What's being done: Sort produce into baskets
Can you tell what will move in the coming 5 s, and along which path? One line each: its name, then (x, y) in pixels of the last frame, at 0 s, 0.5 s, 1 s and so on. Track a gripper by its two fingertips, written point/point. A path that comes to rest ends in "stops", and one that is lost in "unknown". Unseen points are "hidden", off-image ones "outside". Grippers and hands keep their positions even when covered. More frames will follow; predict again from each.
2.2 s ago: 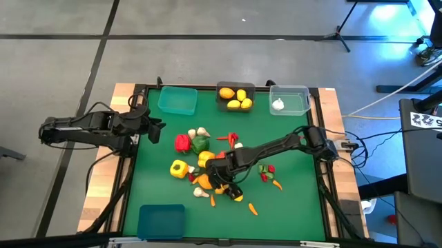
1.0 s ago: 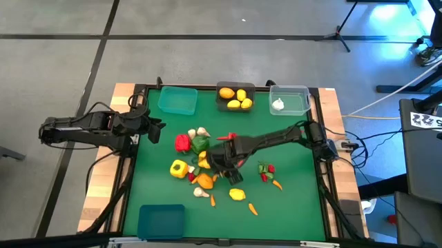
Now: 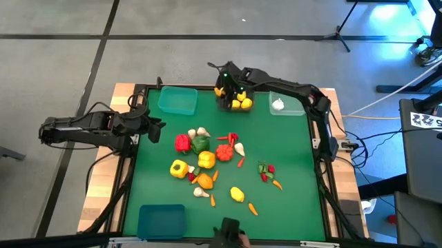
small orange lemon: (220, 92) (223, 91) (223, 96) (223, 100) stops
robot's right gripper: (220, 99)/(223, 91) (224, 98)/(227, 91) (224, 101)/(228, 94) (224, 103)/(229, 93) (229, 119)/(230, 108) (234, 171)/(235, 157) (233, 190)/(237, 177) (233, 198)/(238, 186) (231, 195)/(238, 183) (235, 194)/(243, 184) (238, 196)/(246, 186)

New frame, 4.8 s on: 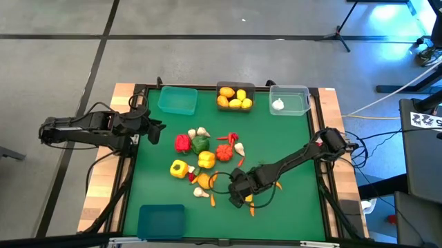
robot's right gripper: (236, 195)/(244, 185) (241, 198)/(248, 189) (235, 188)/(239, 182) (229, 141)/(232, 135) (241, 105)/(245, 100) (243, 94)/(247, 89) (242, 93)/(248, 85) (236, 99)/(240, 91) (225, 150)/(223, 138) (209, 179)/(208, 166) (199, 183)/(204, 171)

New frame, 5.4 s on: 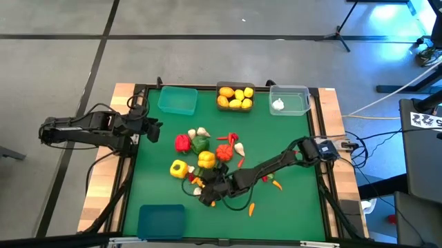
large orange lemon: (205, 181) hidden hidden hidden hidden hidden (230, 94) (237, 95) stops
robot's right gripper: (200, 185)/(207, 175) (202, 184)/(208, 174) (203, 182)/(208, 176) (195, 179)/(200, 172) (198, 143)/(202, 135) (215, 100)/(219, 94) (231, 94)/(236, 89) (232, 98)/(239, 89) (229, 128)/(230, 117) (229, 154)/(226, 141) (230, 159)/(227, 147)

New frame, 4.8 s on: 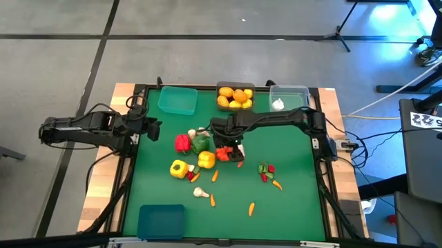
orange-red bell pepper: (224, 152) (223, 154) (222, 155) (220, 155) (219, 153) (211, 133) (195, 101) (190, 93) (182, 99) (178, 101) (175, 100)
robot's right gripper: (230, 159)/(228, 147) (223, 156)/(220, 144) (225, 163)/(219, 146) (225, 165)/(221, 150) (226, 162)/(223, 150) (215, 144)/(213, 131) (188, 103)/(192, 91) (183, 99)/(189, 90) (181, 97)/(188, 86) (187, 99)/(191, 87) (206, 150)/(202, 135)

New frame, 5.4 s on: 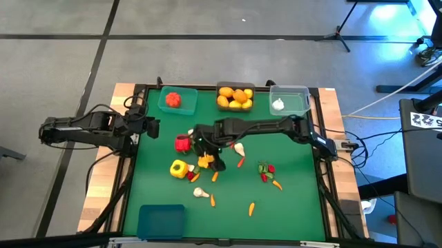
yellow bell pepper: (207, 159) (205, 161) (204, 161) (199, 152) (194, 142) (190, 129) (189, 106) (187, 100) (187, 102) (187, 98) (187, 94)
robot's left gripper: (155, 118)/(160, 121) (155, 118)/(160, 121) (155, 119)/(160, 121) (155, 120)/(160, 122) (157, 120)/(162, 123) (171, 120)/(173, 127) (178, 106)/(182, 121) (178, 98)/(184, 113) (183, 100)/(187, 115) (179, 93)/(183, 108) (182, 90)/(188, 104)
robot's right gripper: (208, 167)/(204, 153) (206, 171)/(203, 155) (211, 172)/(208, 158) (208, 169)/(207, 159) (198, 158)/(198, 148) (194, 129)/(195, 118) (191, 107)/(193, 95) (189, 105)/(191, 93) (187, 104)/(189, 92) (186, 101)/(188, 89) (185, 100)/(187, 89)

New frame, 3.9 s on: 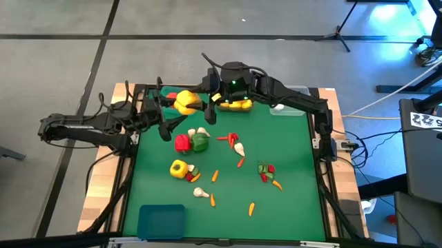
yellow bell pepper: (187, 103) (187, 99) (187, 94) (186, 93) (184, 91) (182, 97) (178, 115) (150, 114) (153, 116) stops
green bell pepper: (200, 143) (200, 143) (200, 143) (200, 143) (200, 143) (202, 146) (209, 154) (219, 178) stops
small orange carrot: (215, 176) (215, 176) (215, 176) (215, 176) (215, 176) (215, 176) (215, 176) (226, 191) stops
robot's left gripper: (183, 101)/(187, 116) (181, 95)/(185, 110) (183, 93)/(187, 107) (182, 90)/(188, 101) (181, 90)/(185, 102) (173, 78)/(179, 95) (175, 81)/(181, 97) (158, 98)/(167, 109) (148, 112)/(161, 115) (150, 119)/(163, 121) (150, 119)/(163, 121)
robot's right gripper: (188, 104)/(190, 93) (186, 102)/(188, 90) (185, 101)/(187, 90) (185, 100)/(187, 88) (184, 99)/(186, 87) (182, 100)/(183, 88) (187, 105)/(188, 94) (209, 120)/(209, 110) (200, 130)/(200, 121) (180, 146)/(178, 130) (174, 150)/(174, 134)

